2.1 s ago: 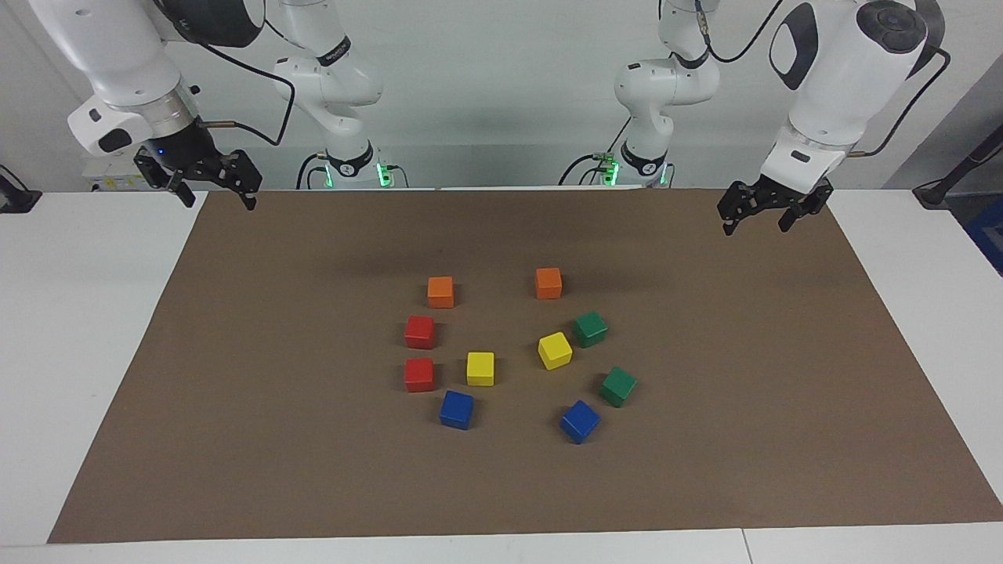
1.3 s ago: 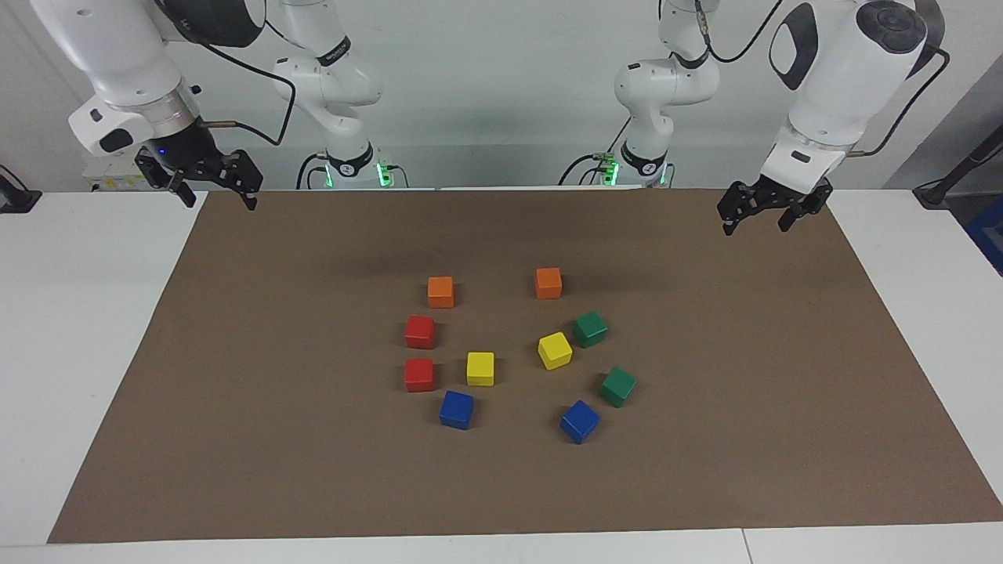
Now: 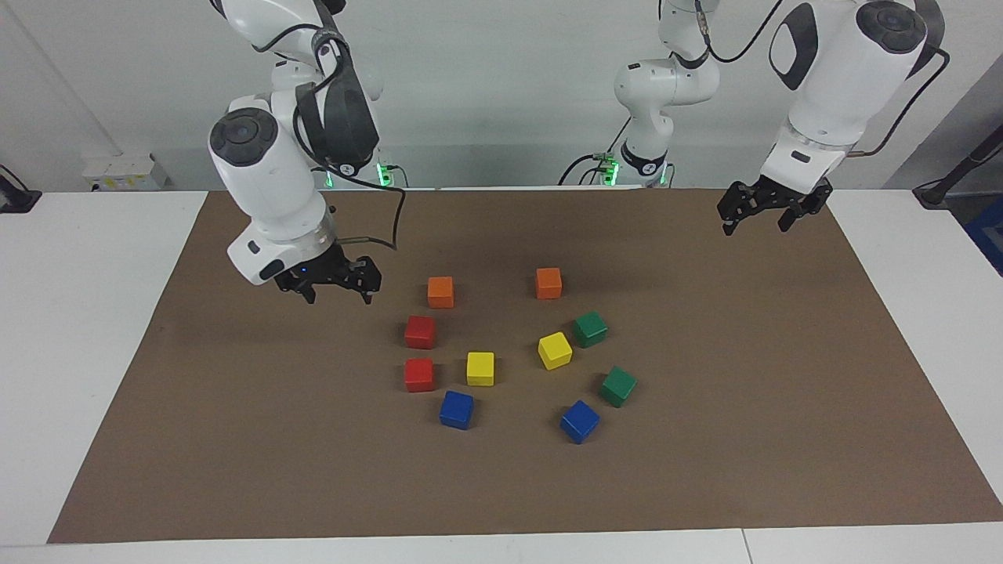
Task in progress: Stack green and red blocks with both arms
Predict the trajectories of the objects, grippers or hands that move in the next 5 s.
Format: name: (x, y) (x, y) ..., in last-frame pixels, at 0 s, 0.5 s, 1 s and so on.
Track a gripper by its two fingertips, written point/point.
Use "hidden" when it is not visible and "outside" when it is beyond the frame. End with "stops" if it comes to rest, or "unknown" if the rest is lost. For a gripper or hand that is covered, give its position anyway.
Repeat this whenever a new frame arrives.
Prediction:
red block: (420, 332) (420, 332) (420, 332) (420, 332) (420, 332) (419, 332) (416, 331) (376, 336) (313, 344) (293, 341) (291, 338)
robot's left gripper: (731, 231)/(782, 226) (731, 231)/(782, 226) (720, 230)/(772, 227) (707, 234)/(756, 227) (630, 298)/(674, 287) (591, 329)/(630, 313) (578, 335)/(616, 320) (578, 338)/(615, 322) (576, 343)/(612, 327) stops
robot's right gripper: (312, 298)/(365, 299) (357, 304)/(406, 308) (382, 310)/(428, 314) (391, 318)/(435, 322) (400, 329)/(443, 332) (397, 330)/(438, 334) (406, 332)/(429, 335) (378, 329)/(404, 331) (285, 348)/(312, 346) (281, 340)/(306, 338) (277, 339)/(302, 337)

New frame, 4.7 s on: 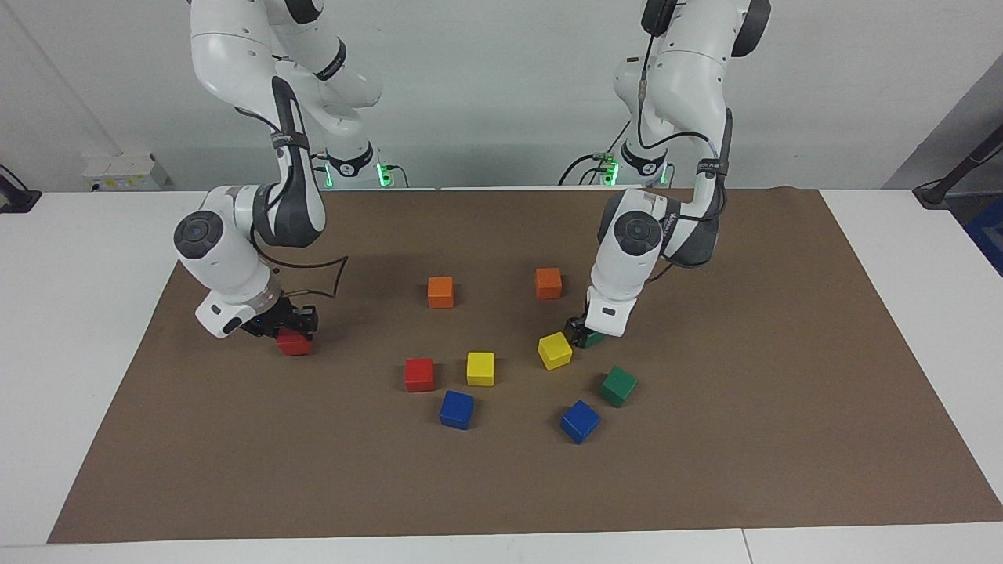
green block: (591, 329) (589, 330) (588, 331) (605, 328) (673, 325) (731, 324) (733, 328) (725, 329) stops
robot's left gripper: (577, 345)/(608, 329) (577, 345)/(607, 329) (579, 344)/(599, 333) (595, 339)/(616, 331) (681, 331)/(705, 326) (721, 331)/(745, 328) (719, 336)/(743, 334) (715, 338)/(738, 335) (713, 340)/(753, 335) (702, 350)/(741, 340) (665, 365)/(695, 342)
robot's right gripper: (283, 339)/(308, 337) (272, 340)/(297, 338) (273, 340)/(298, 337) (274, 339)/(299, 337) (263, 339)/(306, 335) (252, 340)/(298, 336) (268, 348)/(319, 340) (282, 361)/(333, 353) (331, 367)/(381, 361) (383, 372)/(432, 368) (389, 374)/(438, 371)

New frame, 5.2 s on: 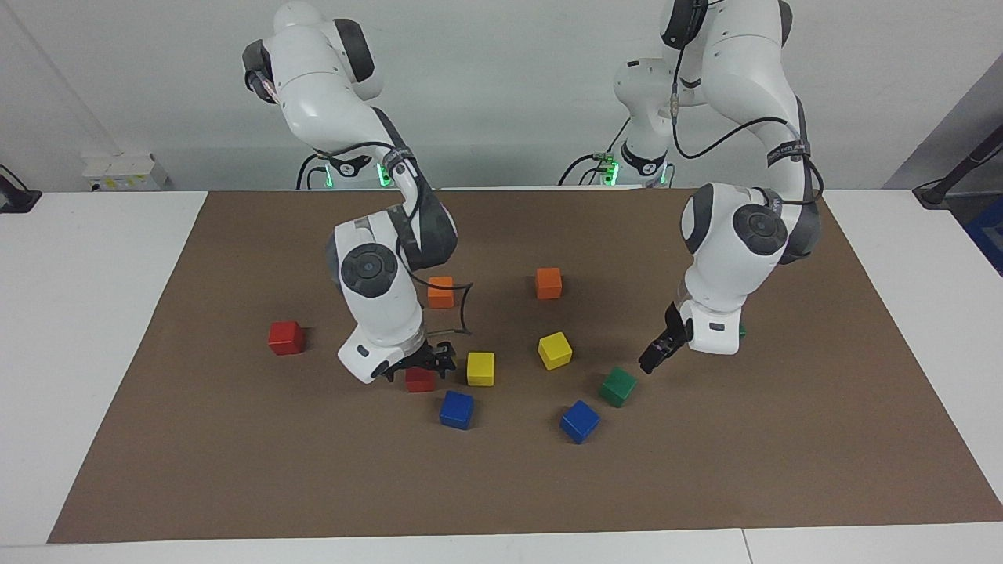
red block: (420, 374) (420, 374) (418, 374) (410, 372) (359, 368) (314, 336) (281, 316) (268, 315) (271, 321) stops
green block: (617, 385) (617, 385) (617, 385) (617, 385) (617, 385) (617, 385) (617, 385) (617, 387) (629, 375) (701, 335) (751, 318)
robot's left gripper: (647, 371)/(676, 345) (618, 395)/(644, 363) (614, 400)/(639, 366) (614, 408)/(640, 376) (610, 408)/(635, 376) (604, 407)/(630, 376) (605, 407)/(630, 377) (606, 407)/(629, 379) (618, 393)/(634, 376) (694, 344)/(718, 334) (738, 322)/(764, 321)
robot's right gripper: (393, 378)/(440, 376) (398, 381)/(443, 379) (399, 379)/(437, 377) (400, 377)/(426, 376) (342, 373)/(371, 373) (290, 340)/(319, 340) (271, 316)/(298, 315) (257, 320)/(284, 318) (261, 323)/(288, 321) (263, 330)/(290, 328) (264, 333)/(291, 331)

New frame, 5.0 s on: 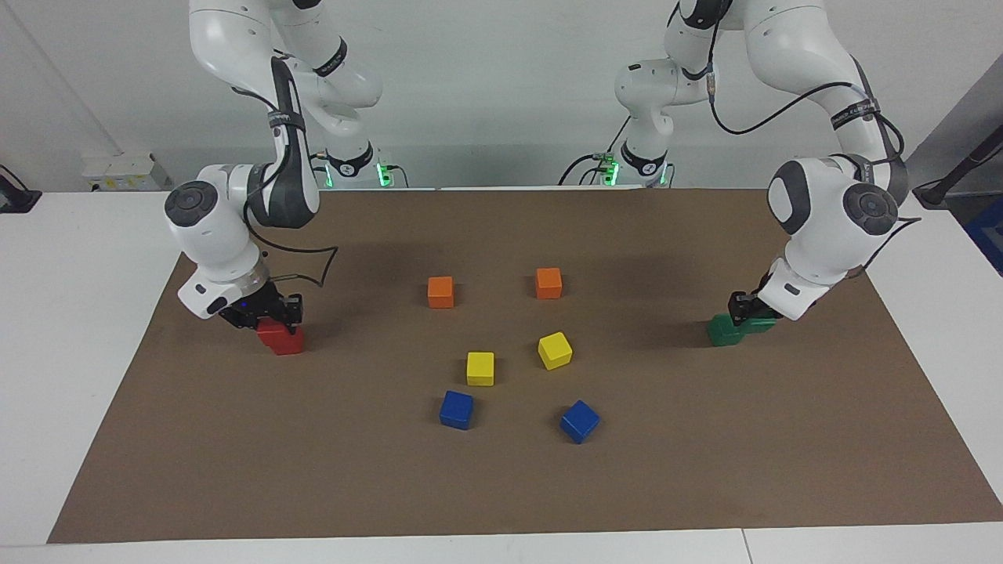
robot's right gripper: (264, 333)/(291, 331) (266, 333)/(292, 331) (266, 333)/(292, 331) (266, 333)/(292, 331) (255, 331)/(301, 327) (254, 331)/(300, 327) (243, 334)/(292, 330) (218, 316)/(272, 312) (207, 247)/(264, 244) (201, 230)/(258, 228) (203, 227)/(262, 225)

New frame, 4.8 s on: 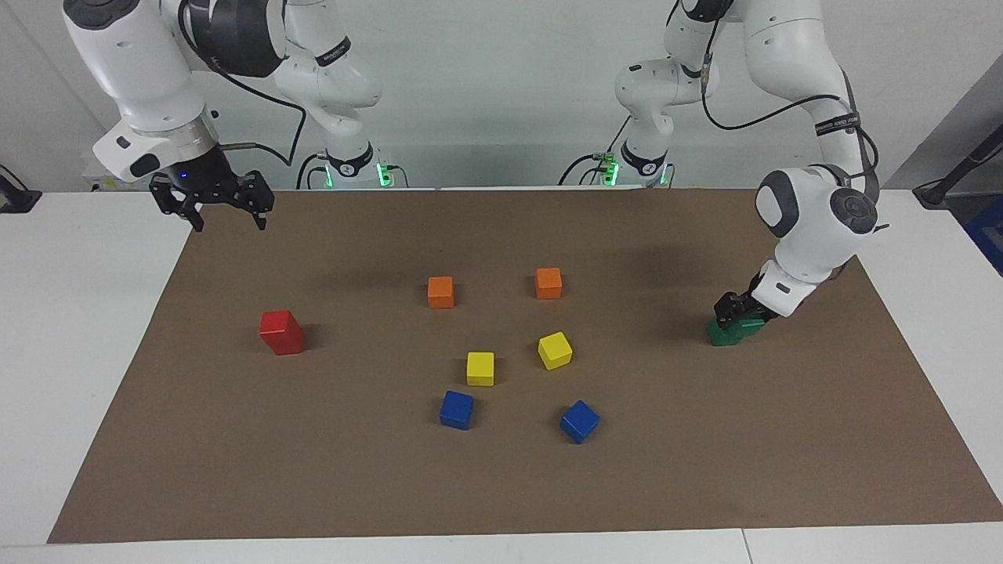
robot's left gripper: (724, 325)/(758, 323) (718, 327)/(757, 322) (728, 318)/(768, 314) (745, 278)/(790, 274) (745, 236)/(791, 232) (737, 237)/(783, 234) (740, 242)/(788, 240) (741, 242)/(789, 240) (744, 239)/(794, 237) stops

